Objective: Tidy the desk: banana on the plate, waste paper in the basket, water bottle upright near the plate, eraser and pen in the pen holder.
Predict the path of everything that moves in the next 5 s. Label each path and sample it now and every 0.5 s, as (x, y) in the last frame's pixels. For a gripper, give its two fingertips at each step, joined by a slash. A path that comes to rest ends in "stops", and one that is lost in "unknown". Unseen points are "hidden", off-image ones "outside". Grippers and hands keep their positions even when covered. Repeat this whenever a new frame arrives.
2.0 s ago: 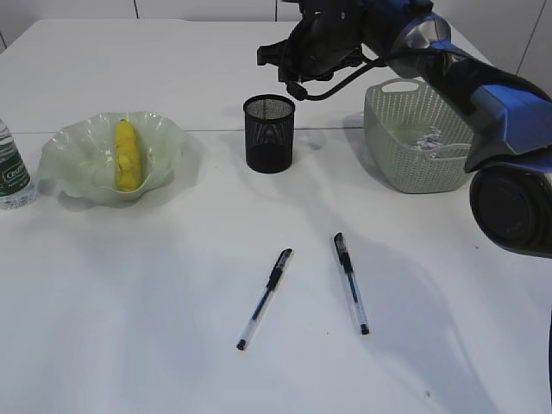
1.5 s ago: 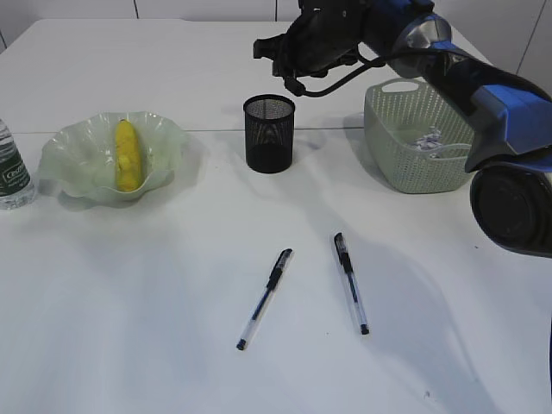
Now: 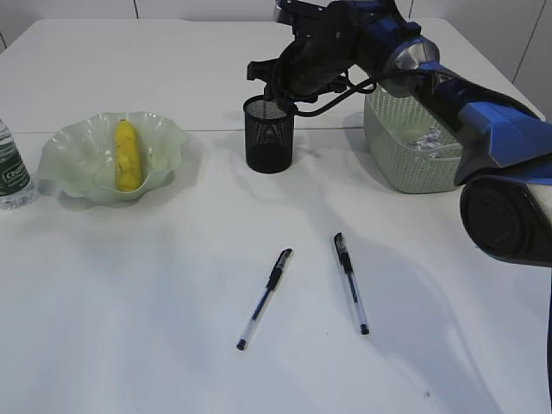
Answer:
robot's right gripper: (272, 95)/(286, 97) (270, 97)/(286, 100) (268, 97)/(287, 100) (268, 99)/(287, 102) (266, 100)/(286, 103) (265, 96)/(287, 99) (291, 98)/(315, 98) (292, 70)/(316, 69) outside outside outside

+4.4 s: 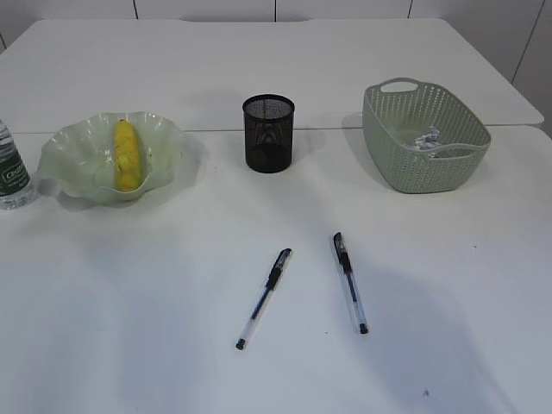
robot's right gripper: outside outside outside outside outside outside outside (517, 256)/(546, 254) (459, 215)/(489, 219) (397, 234)/(425, 238) (368, 226)/(394, 229)

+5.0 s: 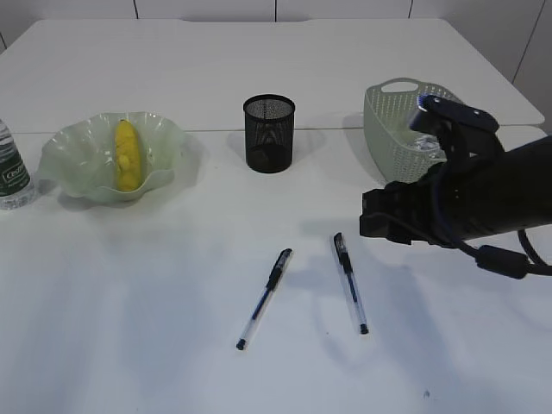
robot's right gripper: (365, 227)/(391, 230) (337, 236)/(362, 239) (323, 233)/(346, 233) (331, 246)/(353, 242) (326, 213)/(348, 209) (338, 212)/(362, 210) (325, 235)/(350, 233) (331, 248)/(355, 245) (331, 259)/(355, 256) stops

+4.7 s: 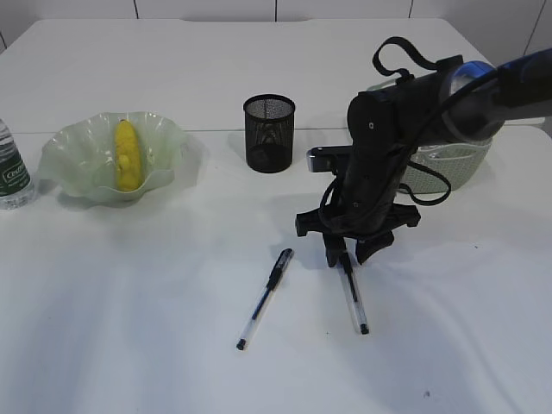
robot's right gripper: (331, 261)/(356, 258) (328, 256)/(352, 254) (333, 255)/(347, 253) (333, 257)/(346, 256) (336, 250)/(338, 250) (335, 250)/(338, 250) (335, 250)/(338, 250) (335, 250)/(339, 250) (332, 251)/(338, 251) (329, 256)/(338, 255) (329, 256)/(338, 256)

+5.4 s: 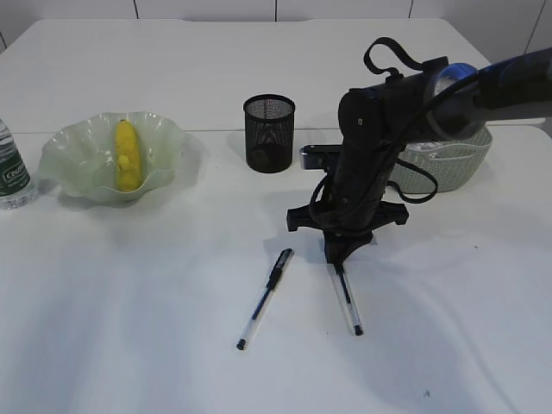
black-capped clear pen: (344, 285) (337, 264) (324, 186) (298, 102) (288, 39) (275, 31) (271, 47) (269, 63) (268, 74) (261, 112) (261, 126)
robot's right gripper: (331, 256)/(336, 256) (325, 238)/(331, 238) (317, 176)/(322, 175) (293, 71)/(298, 71) outside outside (278, 13)/(282, 12) (275, 37)/(279, 37) (272, 52)/(276, 51) (269, 53)/(280, 51) (269, 41)/(281, 39)

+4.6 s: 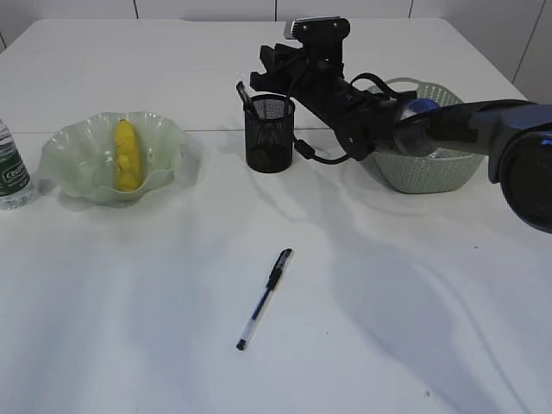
robot's right gripper: (269, 53)/(280, 51) (271, 27)/(283, 25) outside (335, 49)/(350, 52) (313, 111)/(329, 117) (251, 120)/(268, 129) (268, 158)/(285, 163) (284, 204)/(301, 209) (282, 234)/(299, 239) (263, 256)/(279, 262) (265, 259)/(281, 264)

